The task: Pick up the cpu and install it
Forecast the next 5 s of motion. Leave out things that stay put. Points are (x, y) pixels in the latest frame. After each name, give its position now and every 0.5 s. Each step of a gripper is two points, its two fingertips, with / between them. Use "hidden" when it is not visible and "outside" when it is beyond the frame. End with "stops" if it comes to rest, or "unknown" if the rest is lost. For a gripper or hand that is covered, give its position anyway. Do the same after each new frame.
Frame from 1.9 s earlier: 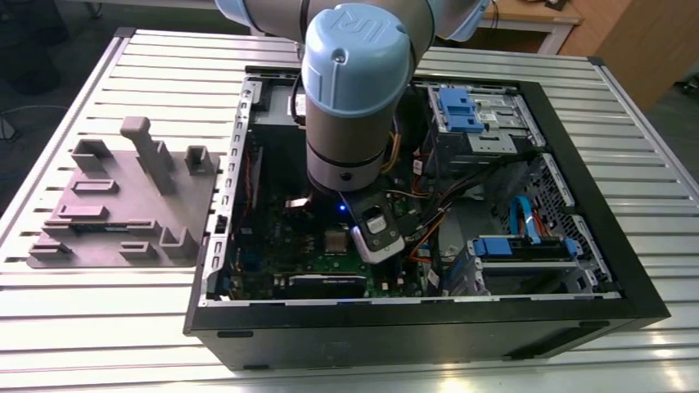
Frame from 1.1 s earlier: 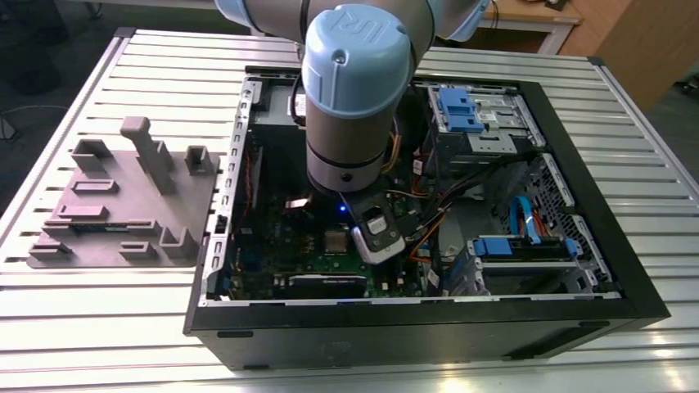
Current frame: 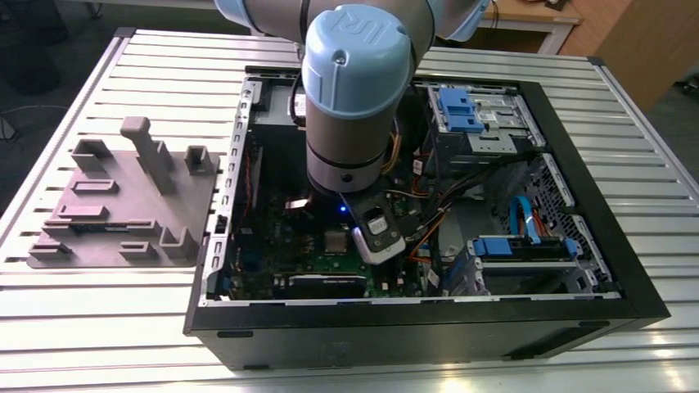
gripper: (354, 246)/(328, 246) (354, 246)/(328, 246) (356, 245)/(326, 246) (357, 243)/(326, 243) (357, 240)/(326, 240) (349, 239)/(334, 239) (343, 239)/(340, 239) stops

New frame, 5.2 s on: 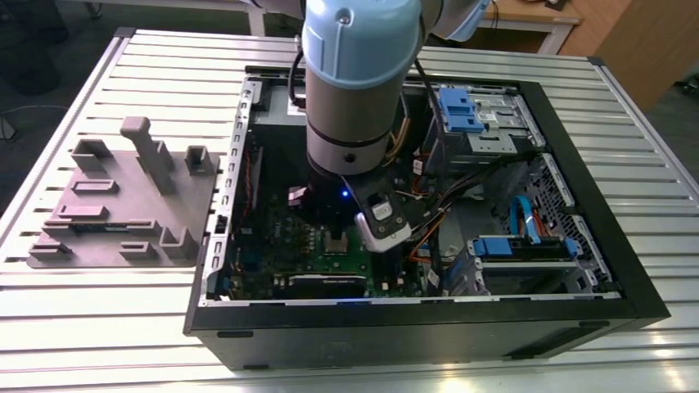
gripper: (342, 236)/(341, 236) (342, 232)/(342, 232) (343, 225)/(342, 225) (343, 219)/(343, 219) (343, 218)/(343, 218) (343, 218)/(343, 218) (343, 218)/(343, 218) (343, 218)/(342, 218) (345, 218)/(345, 218) (353, 218)/(353, 218) (354, 218)/(354, 218)

